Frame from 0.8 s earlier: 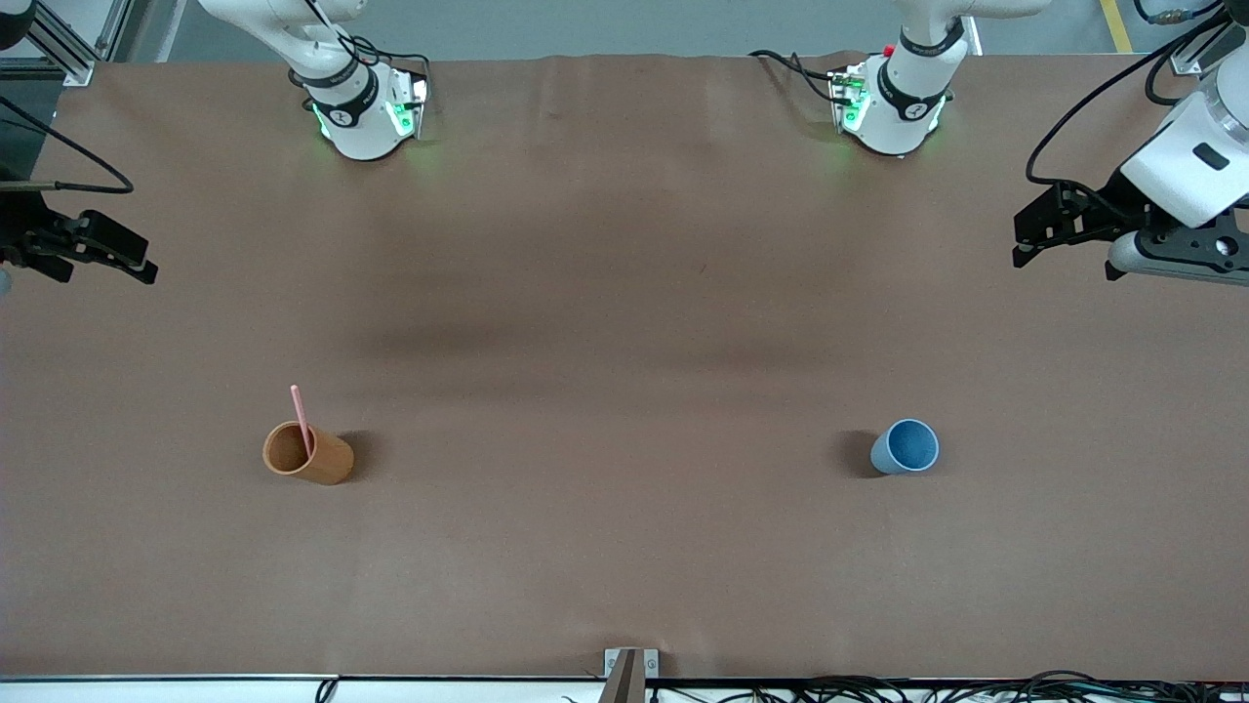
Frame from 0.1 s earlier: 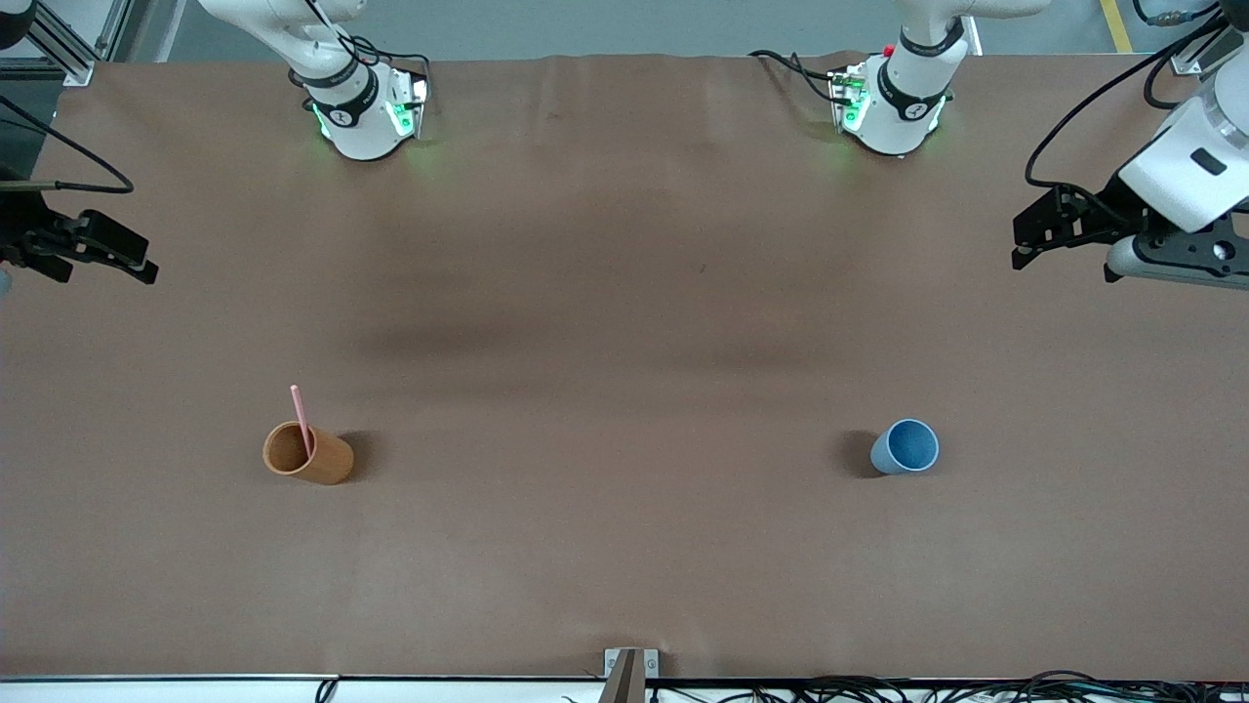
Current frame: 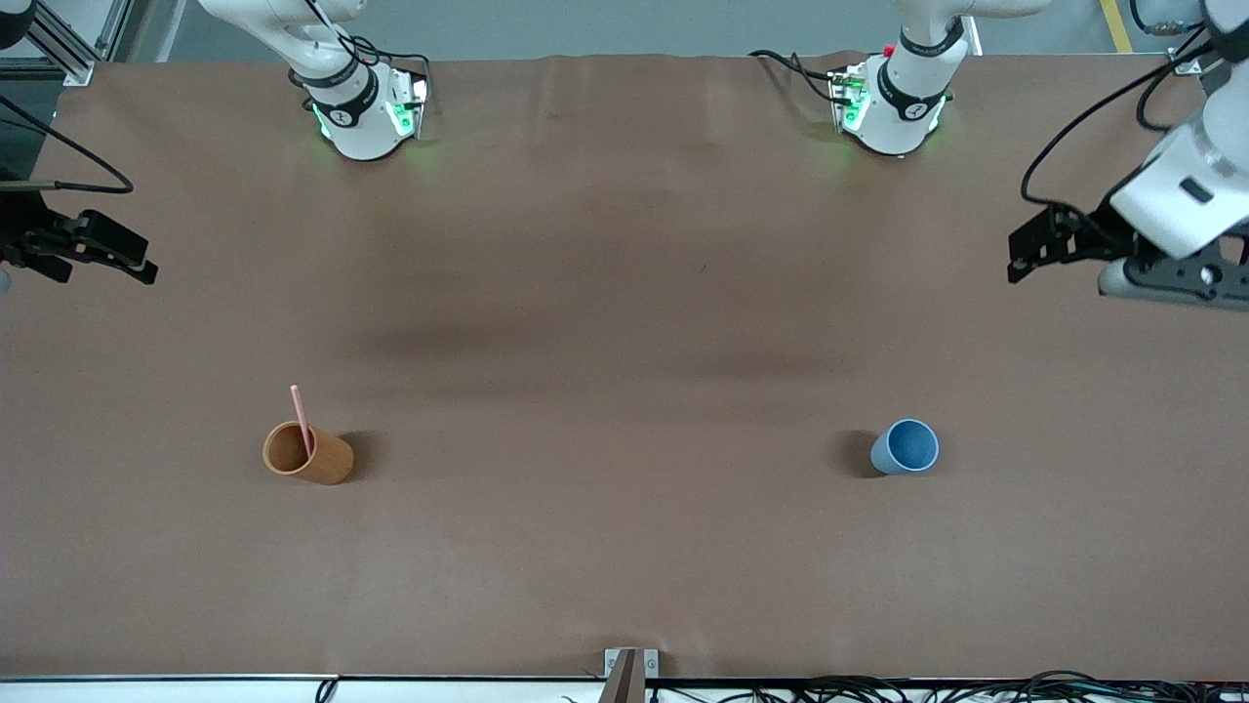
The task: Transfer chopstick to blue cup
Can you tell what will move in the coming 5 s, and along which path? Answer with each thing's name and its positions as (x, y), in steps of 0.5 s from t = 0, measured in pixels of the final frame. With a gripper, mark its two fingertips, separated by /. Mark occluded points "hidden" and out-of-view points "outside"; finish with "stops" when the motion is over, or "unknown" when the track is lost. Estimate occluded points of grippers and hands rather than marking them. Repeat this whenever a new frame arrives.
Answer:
pink chopstick: (304, 428) (304, 428) (304, 428) (304, 428) (306, 430) (308, 435) (275, 420) (206, 344) (271, 343) (348, 343) (506, 345)
blue cup: (904, 447) (904, 447) (904, 447) (904, 447) (871, 441) (809, 429) (687, 396) (650, 397) (655, 401) stops
robot's left gripper: (1012, 279)/(1095, 290) (957, 411)/(1024, 420) (913, 456)/(970, 464) (912, 461)/(940, 464) (925, 465)/(928, 465) (830, 431)/(834, 430) (704, 394)/(707, 394) (666, 393)/(669, 392) (677, 403)/(680, 402) (666, 408)/(692, 400) (712, 414)/(773, 400)
robot's right gripper: (72, 275)/(152, 277) (119, 317)/(192, 317) (220, 373)/(274, 371) (278, 393)/(315, 392) (288, 395)/(308, 394) (286, 399)/(292, 399) (239, 374)/(246, 374) (153, 291)/(160, 292) (185, 292)/(193, 293) (320, 292)/(327, 293) (497, 294)/(504, 296)

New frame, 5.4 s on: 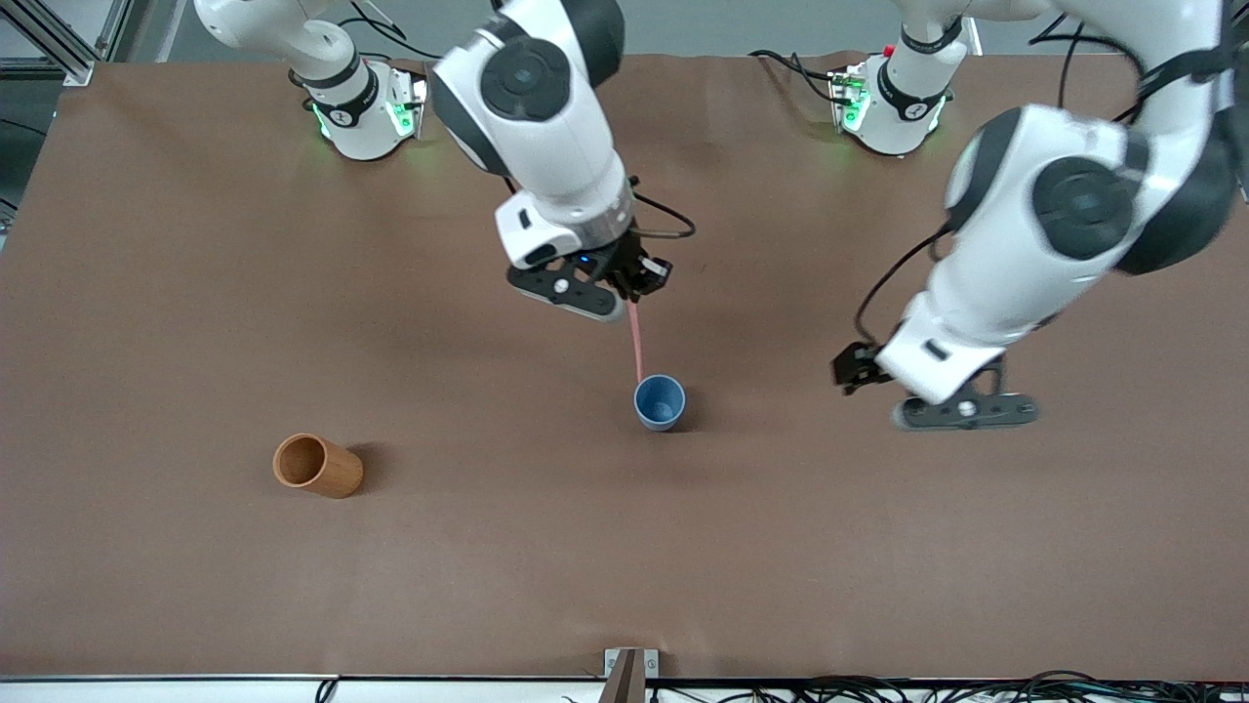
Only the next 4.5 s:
pink chopstick: (636, 344) (655, 348) (667, 356) (668, 369) stops
robot's left gripper: (852, 387)/(925, 385) (989, 295)/(1074, 305) (1001, 266)/(1088, 275) stops
robot's right gripper: (631, 294)/(637, 296) (649, 301)/(655, 303) (661, 305)/(667, 307) (659, 324)/(675, 329) (593, 337)/(645, 355) (326, 318)/(395, 340) (145, 267)/(215, 284) (43, 207)/(121, 222) outside/(57, 227) (4, 241)/(90, 248)

